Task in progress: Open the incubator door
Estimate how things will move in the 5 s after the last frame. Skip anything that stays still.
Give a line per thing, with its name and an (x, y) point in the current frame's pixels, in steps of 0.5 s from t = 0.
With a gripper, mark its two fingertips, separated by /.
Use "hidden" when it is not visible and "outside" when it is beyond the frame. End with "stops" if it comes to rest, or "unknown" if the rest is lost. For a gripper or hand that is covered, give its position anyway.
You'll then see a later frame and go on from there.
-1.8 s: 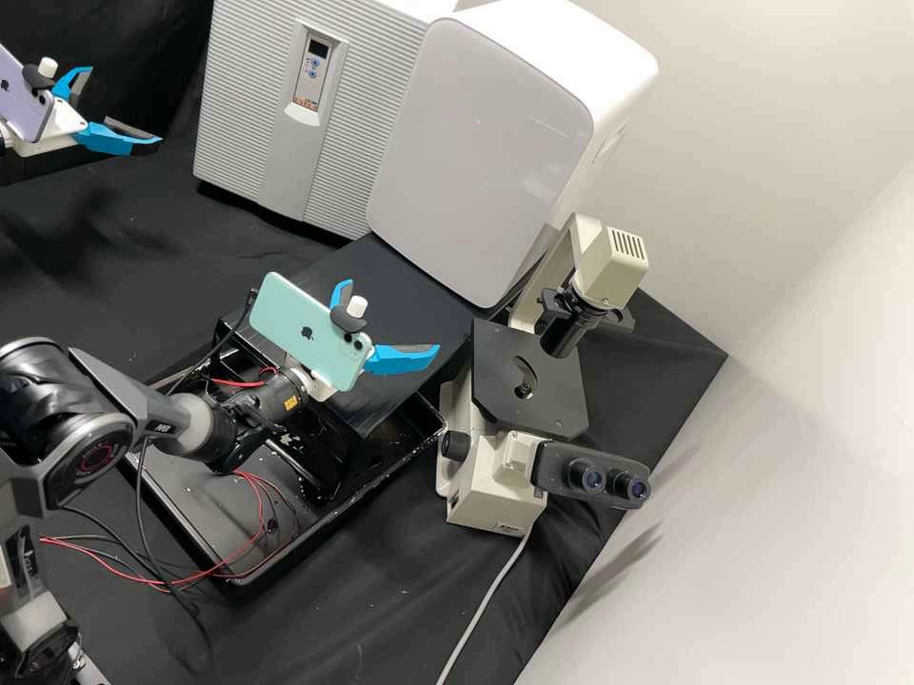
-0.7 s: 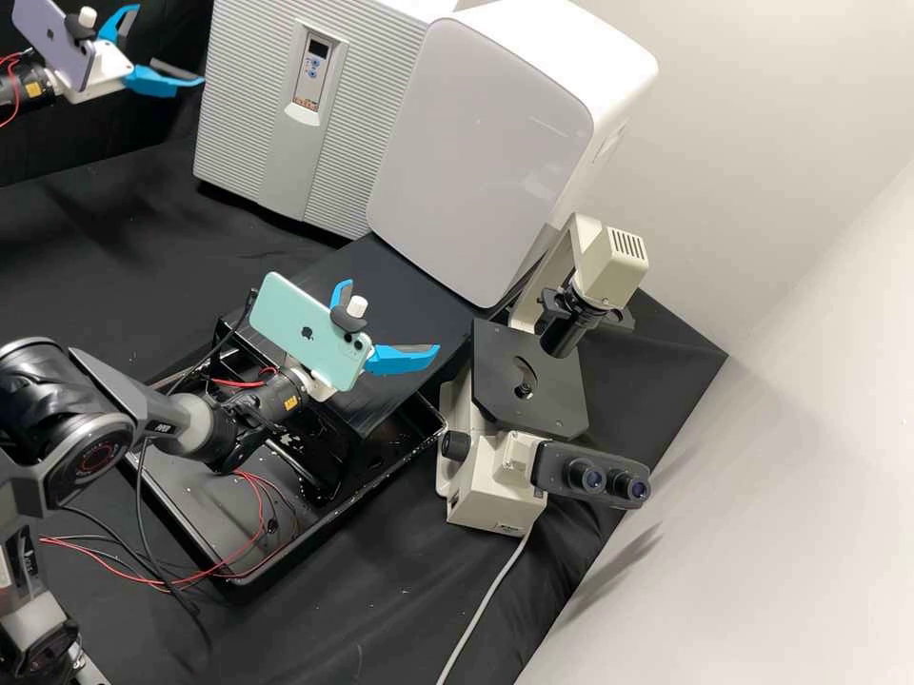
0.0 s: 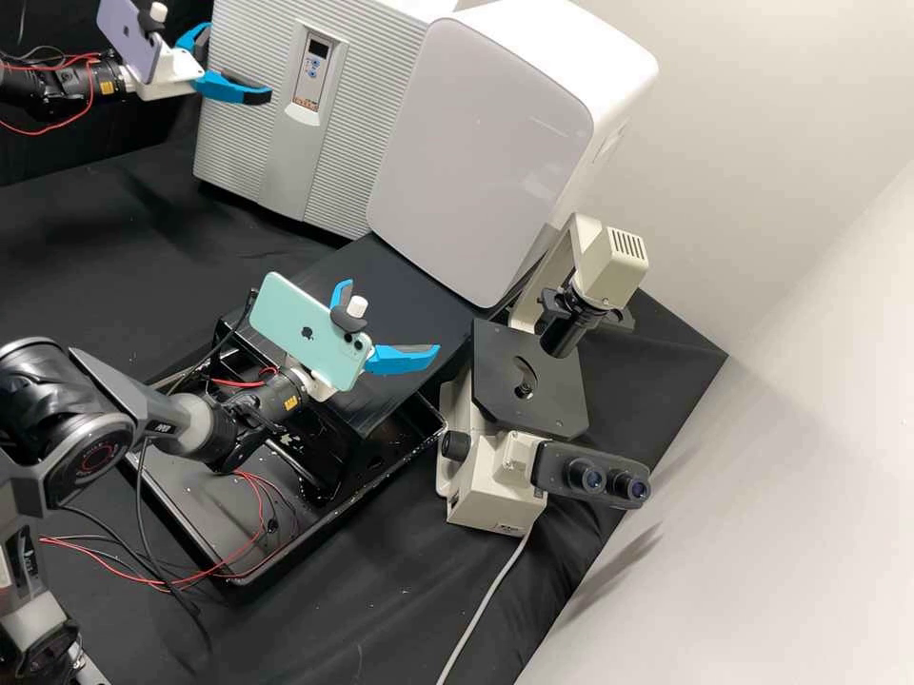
left gripper: (211, 24)/(273, 93) (214, 27)/(276, 87) (214, 35)/(272, 94) (213, 42)/(268, 100) (213, 48)/(266, 107) (211, 47)/(261, 97) (214, 54)/(252, 93) (222, 63)/(249, 92) (220, 65)/(242, 91) (204, 52)/(236, 86) (209, 37)/(256, 85)

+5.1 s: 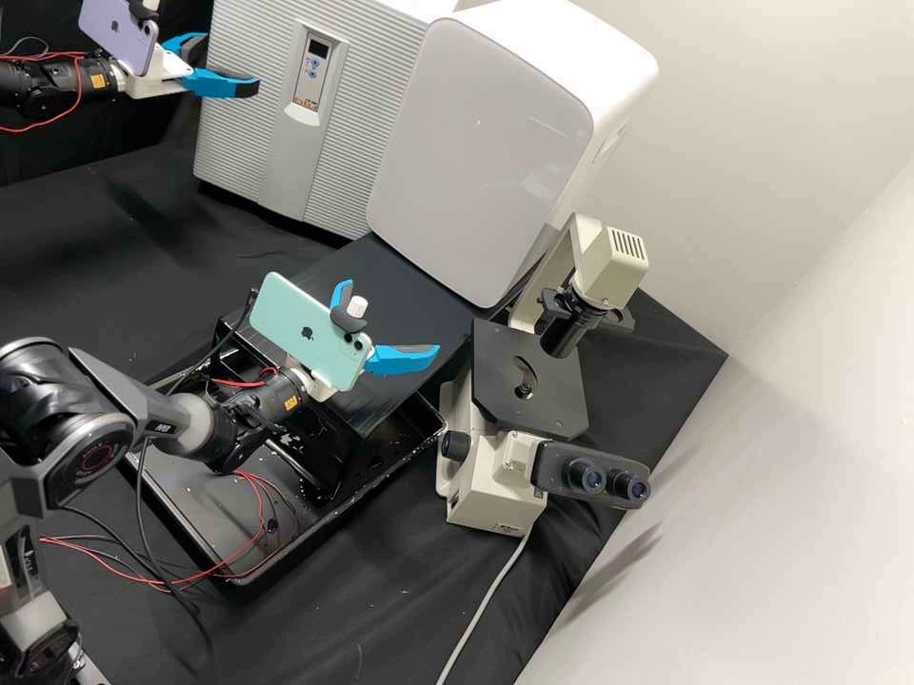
left gripper: (210, 34)/(260, 84) (211, 39)/(262, 89) (213, 44)/(265, 93) (214, 49)/(265, 95) (213, 49)/(255, 85) (213, 50)/(246, 74) (211, 52)/(240, 73) (209, 53)/(234, 72) (208, 55)/(229, 72) (206, 57)/(227, 75) (203, 61)/(223, 81)

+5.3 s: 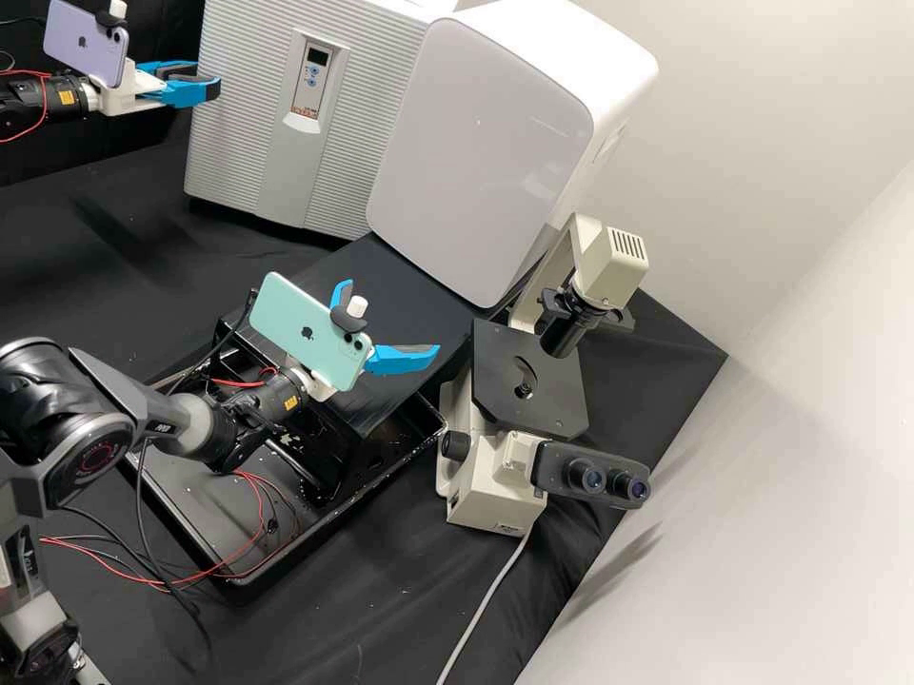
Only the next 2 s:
ribbed white incubator door: (299, 113) (297, 117) (297, 125) (317, 148) (333, 158)
left gripper: (201, 64)/(221, 86) (197, 80)/(216, 100) (199, 103)/(216, 126) (207, 135)/(219, 163) (178, 126)/(192, 147)

